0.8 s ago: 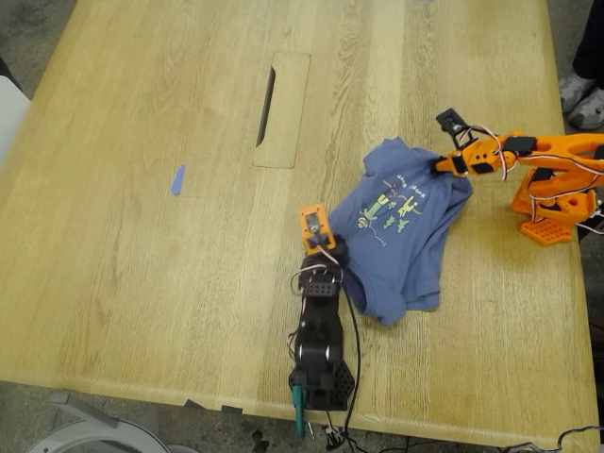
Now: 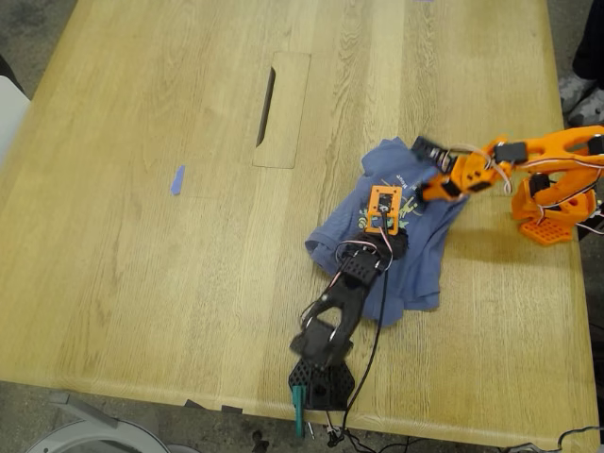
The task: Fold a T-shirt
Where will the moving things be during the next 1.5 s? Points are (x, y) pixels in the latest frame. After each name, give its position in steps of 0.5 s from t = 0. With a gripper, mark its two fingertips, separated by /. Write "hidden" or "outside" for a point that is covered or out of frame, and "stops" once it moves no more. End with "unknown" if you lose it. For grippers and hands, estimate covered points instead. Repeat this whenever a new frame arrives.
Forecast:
left gripper: (389, 232)/(395, 234) (366, 248)/(373, 249) (336, 260)/(343, 259) (288, 280)/(294, 277)
right gripper: (418, 197)/(416, 192) (428, 203)/(426, 196) (450, 182)/(449, 176) (470, 146)/(471, 141)

